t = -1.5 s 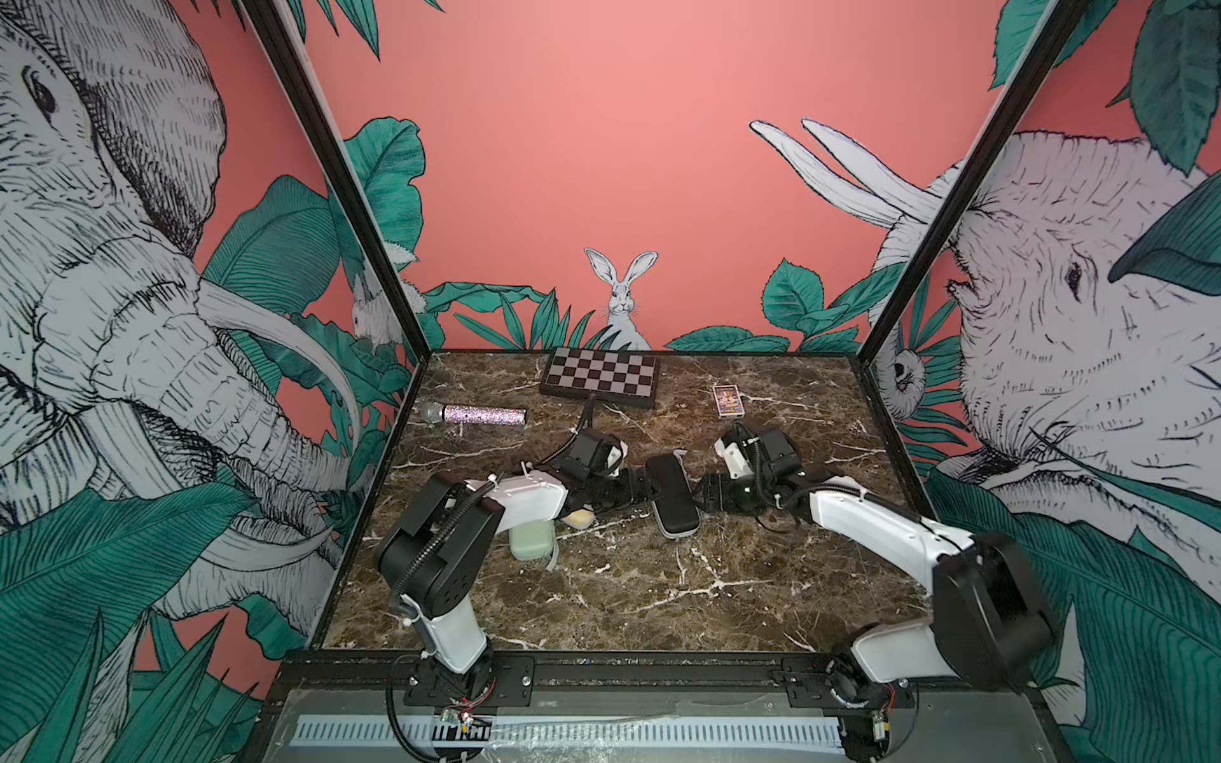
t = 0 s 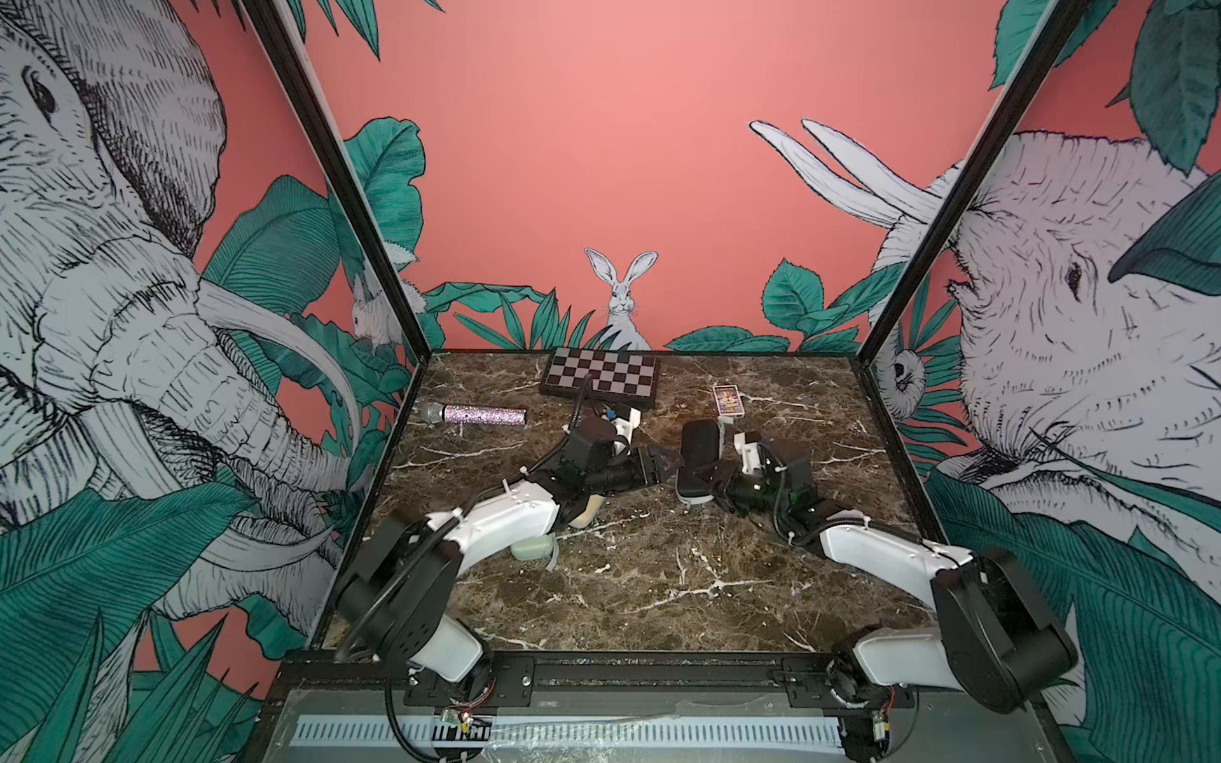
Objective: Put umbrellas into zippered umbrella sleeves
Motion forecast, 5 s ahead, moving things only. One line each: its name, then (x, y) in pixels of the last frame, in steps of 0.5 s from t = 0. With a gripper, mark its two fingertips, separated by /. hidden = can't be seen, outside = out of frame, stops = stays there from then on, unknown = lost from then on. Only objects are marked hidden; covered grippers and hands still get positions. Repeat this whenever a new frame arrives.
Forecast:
black zippered umbrella sleeve: (700, 462) (695, 443) (691, 423) (691, 427) (694, 431) (698, 435) (701, 438) (701, 444) (695, 439) (677, 431) (677, 425)
robot's left gripper: (661, 468)/(683, 461) (657, 480)/(682, 487) (665, 465)/(681, 470) (670, 467)/(670, 467) (670, 471)/(671, 472) (665, 468)/(665, 468) (667, 471)/(667, 471) (640, 463)/(658, 469) (651, 461)/(670, 475) (662, 479)/(674, 491) (646, 476)/(663, 492)
robot's right gripper: (688, 473)/(695, 483) (685, 434)/(693, 443) (676, 437)/(683, 448) (672, 435)/(678, 447) (684, 442)/(688, 453) (685, 442)/(689, 453) (688, 446)/(692, 457) (685, 455)/(690, 467) (685, 449)/(690, 460) (669, 442)/(673, 453) (668, 439)/(672, 450)

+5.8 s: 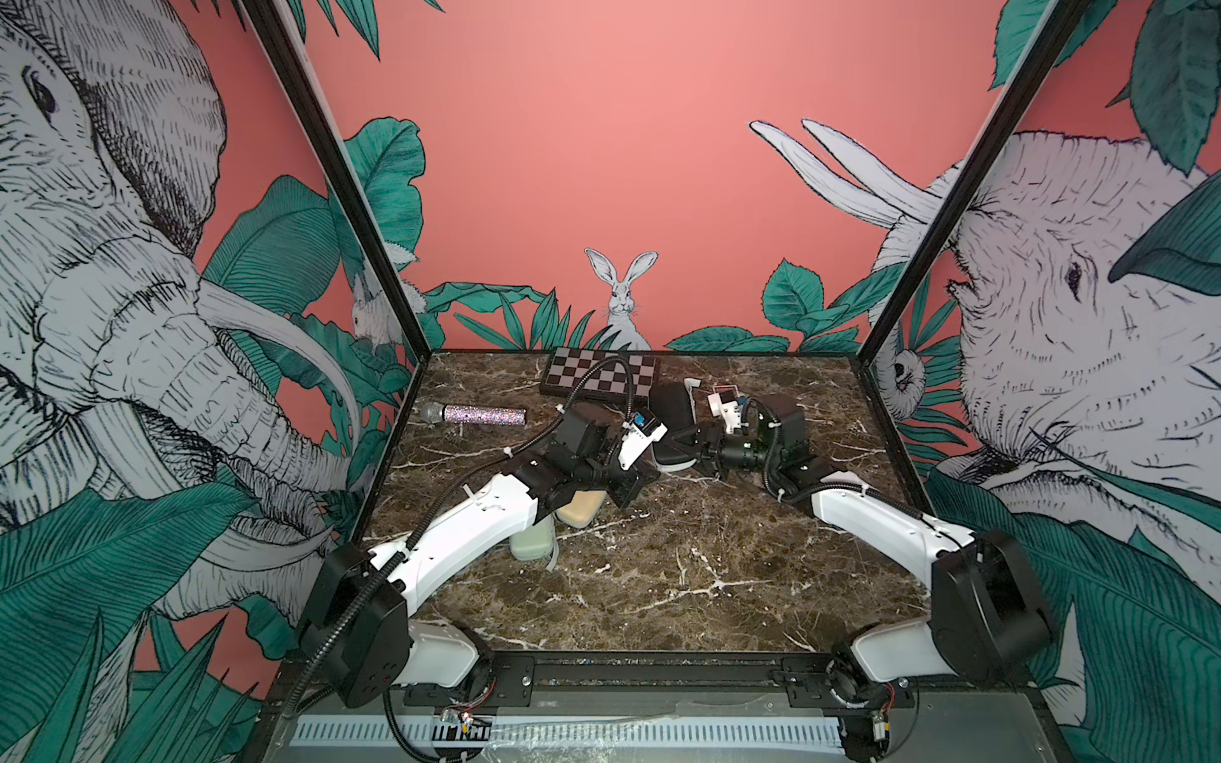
black zippered umbrella sleeve: (672, 425) (670, 427) (672, 441) (670, 452) (672, 476) (674, 499) (673, 505) (671, 503) (667, 492) (663, 482) (658, 495)
robot's left gripper: (657, 471)/(660, 474) (657, 475)/(657, 475) (643, 465)/(643, 465) (643, 458)/(644, 458) (647, 487)/(647, 487) (653, 522)/(653, 522) (658, 516)/(658, 516) (655, 514)/(655, 514) (644, 499)/(644, 499) (615, 455)/(615, 455) (610, 470)/(610, 470)
robot's right gripper: (665, 441)/(669, 451) (667, 444)/(671, 452) (672, 460)/(677, 465) (674, 469)/(678, 474) (676, 491)/(681, 497) (685, 516)/(705, 525) (678, 531)/(713, 509) (669, 533)/(699, 506) (673, 521)/(686, 509) (671, 514)/(684, 501) (675, 532)/(682, 512)

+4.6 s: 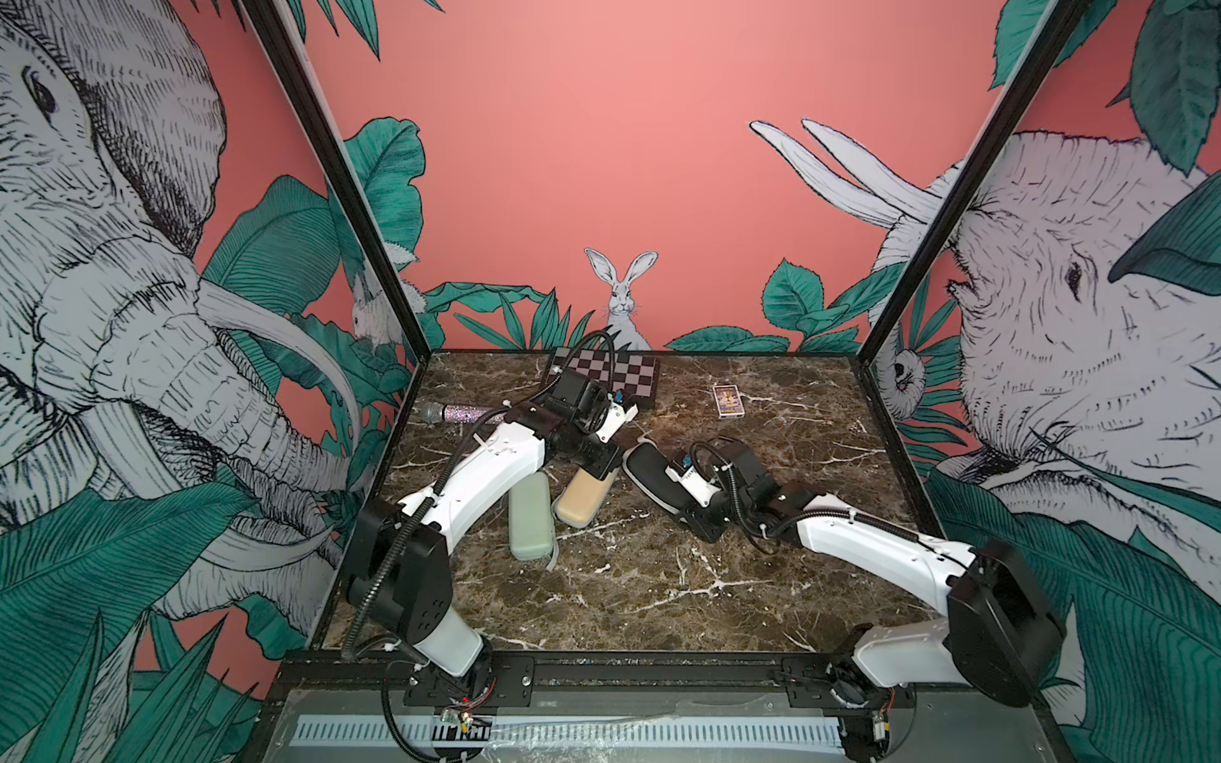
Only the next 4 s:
black zippered umbrella sleeve: (662, 481) (656, 500) (662, 492) (685, 469) (674, 479) stops
robot's left gripper: (617, 458)/(617, 458) (610, 473)/(610, 473) (587, 429)/(605, 440) (545, 440)/(571, 447) (508, 442)/(537, 446) (458, 463)/(490, 464) (447, 474)/(479, 470) (473, 453)/(518, 456) (463, 453)/(509, 451)
robot's right gripper: (674, 519)/(686, 505) (677, 535)/(682, 515) (673, 548)/(679, 530) (680, 499)/(699, 496) (669, 481)/(713, 477) (788, 447)/(839, 445) (798, 458)/(847, 462) stops

